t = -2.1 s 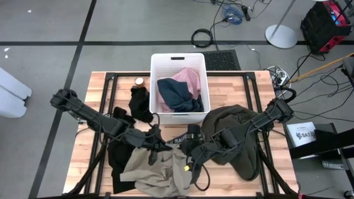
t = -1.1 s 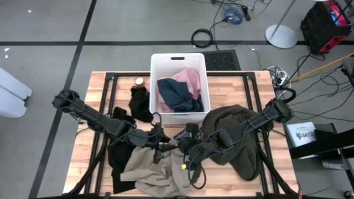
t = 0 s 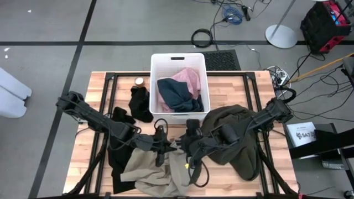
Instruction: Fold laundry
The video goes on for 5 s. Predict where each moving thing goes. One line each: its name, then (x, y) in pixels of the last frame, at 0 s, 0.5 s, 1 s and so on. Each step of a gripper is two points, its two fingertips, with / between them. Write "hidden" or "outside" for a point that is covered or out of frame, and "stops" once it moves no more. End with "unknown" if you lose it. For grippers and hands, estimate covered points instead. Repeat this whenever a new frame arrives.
beige garment with black waistband: (159, 169) (160, 165) (162, 157) (163, 155) (164, 157) (164, 159) (164, 159) (163, 157) (163, 155) (165, 148) (173, 136)
robot's left gripper: (177, 148)/(177, 149) (164, 151)/(163, 153) (152, 141)/(152, 143) (151, 146)/(150, 147) (151, 145)/(150, 147) (152, 146)/(151, 148) (153, 145)/(152, 147) (153, 144)/(152, 146) (153, 144)/(152, 146) (154, 141)/(153, 143) (151, 131)/(151, 133)
robot's right gripper: (180, 148)/(180, 139) (194, 149)/(194, 136) (202, 138)/(205, 126) (198, 139)/(199, 127) (186, 146)/(184, 135) (194, 162)/(189, 149) (198, 167)/(192, 154) (196, 161)/(192, 149) (193, 155)/(189, 141) (182, 142)/(181, 136) (194, 125)/(194, 125)

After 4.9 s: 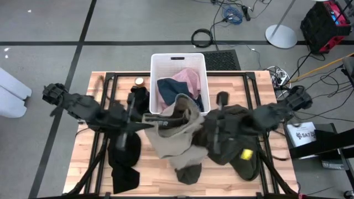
beige garment with black waistband: (174, 131) (170, 157) (168, 151) (163, 140) (161, 160) (159, 162) stops
robot's left gripper: (155, 124)/(154, 126) (146, 144)/(145, 146) (152, 129)/(151, 131) (145, 149)/(144, 151) (149, 177)/(149, 179) (150, 143)/(151, 145) (149, 147)/(149, 149) (149, 147)/(149, 149) (152, 148)/(153, 151) stops
robot's right gripper: (192, 120)/(192, 120) (199, 153)/(199, 153) (190, 119)/(190, 119) (183, 151)/(183, 151) (177, 175)/(177, 175) (178, 144)/(178, 144) (179, 146)/(179, 146) (177, 146)/(178, 143) (175, 149)/(180, 141) stops

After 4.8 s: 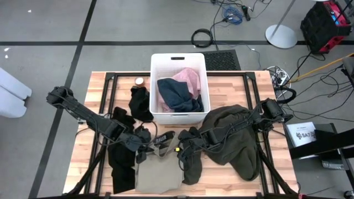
beige garment with black waistband: (159, 164) (159, 164) (159, 163) (159, 163) (158, 163) (160, 163) (164, 160) (176, 145) (194, 121) (202, 85) (190, 58)
robot's left gripper: (153, 146)/(153, 151) (153, 148)/(153, 155) (137, 131)/(140, 138) (147, 123)/(149, 131) (151, 117)/(153, 125) stops
robot's right gripper: (175, 149)/(179, 141) (175, 150)/(179, 141) (174, 148)/(180, 140) (174, 146)/(180, 138) (175, 148)/(179, 142) (174, 150)/(174, 150) (173, 147)/(173, 146) (182, 137)/(182, 137) (207, 97)/(207, 97) (221, 51)/(221, 51) (201, 1)/(201, 1)

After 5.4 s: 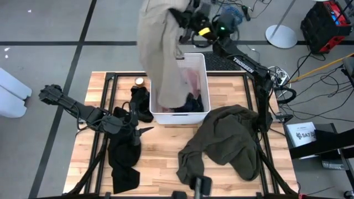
beige garment with black waistband: (165, 46) (166, 64) (173, 77) (173, 83) (174, 87) (175, 87) (177, 86) stops
robot's left gripper: (153, 118)/(154, 128) (151, 122)/(152, 131) (151, 122)/(152, 131) (151, 121)/(152, 130) (152, 115)/(154, 124) (142, 93)/(148, 99) (150, 102)/(154, 111) (155, 121)/(154, 130) (159, 133)/(159, 142) (162, 130)/(162, 139) (162, 131)/(162, 139)
robot's right gripper: (170, 5)/(170, 5) (182, 31)/(182, 31) (178, 73)/(178, 73) (187, 102)/(187, 102) (186, 100)/(186, 100) (183, 89)/(184, 84) (193, 94)/(194, 88) (199, 133)/(199, 126) (205, 160)/(207, 153) (203, 156)/(205, 150) (206, 152)/(206, 152)

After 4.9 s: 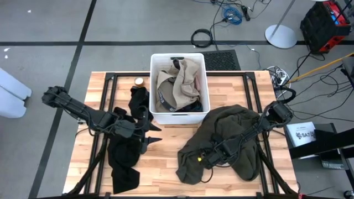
dark olive sweater: (223, 143) (222, 145) (222, 148) (224, 149) (223, 149) (223, 149) (211, 146) (191, 143) (171, 139) (175, 115) (178, 142)
robot's left gripper: (162, 131)/(162, 139) (162, 131)/(162, 140) (164, 135)/(163, 144) (173, 144)/(171, 153) (188, 142)/(187, 151) (197, 137)/(198, 145) (198, 135)/(199, 138) (168, 136)/(168, 136) (113, 101)/(113, 101) (96, 79)/(96, 79) (116, 145)/(116, 145)
robot's right gripper: (205, 152)/(206, 150) (200, 158)/(200, 158) (210, 156)/(210, 156) (230, 147)/(230, 147) (229, 148)/(229, 148) (229, 147)/(229, 147) (229, 147)/(229, 147) (230, 149)/(230, 149) (226, 112)/(226, 112) (248, 75)/(248, 75) (246, 140)/(246, 140)

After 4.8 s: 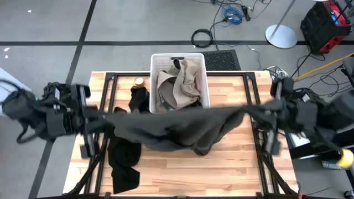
dark olive sweater: (180, 127) (176, 165) (176, 163) (176, 161) (176, 160) stops
robot's left gripper: (116, 114)/(116, 115) (118, 196)/(118, 197) (142, 171)/(143, 172) (144, 137)/(144, 138) (149, 144)/(149, 144) (148, 149)/(148, 152) (147, 148)/(147, 154) (153, 148)/(153, 154) (156, 149)/(156, 156) (161, 149)/(160, 156) (161, 149)/(160, 156)
robot's right gripper: (242, 106)/(242, 106) outside (221, 178)/(221, 178) (208, 145)/(208, 145) (201, 147)/(201, 147) (202, 155)/(202, 154) (207, 164)/(210, 156) (216, 163)/(222, 152) (218, 161)/(225, 151) (223, 160)/(226, 156) (236, 152)/(236, 151)

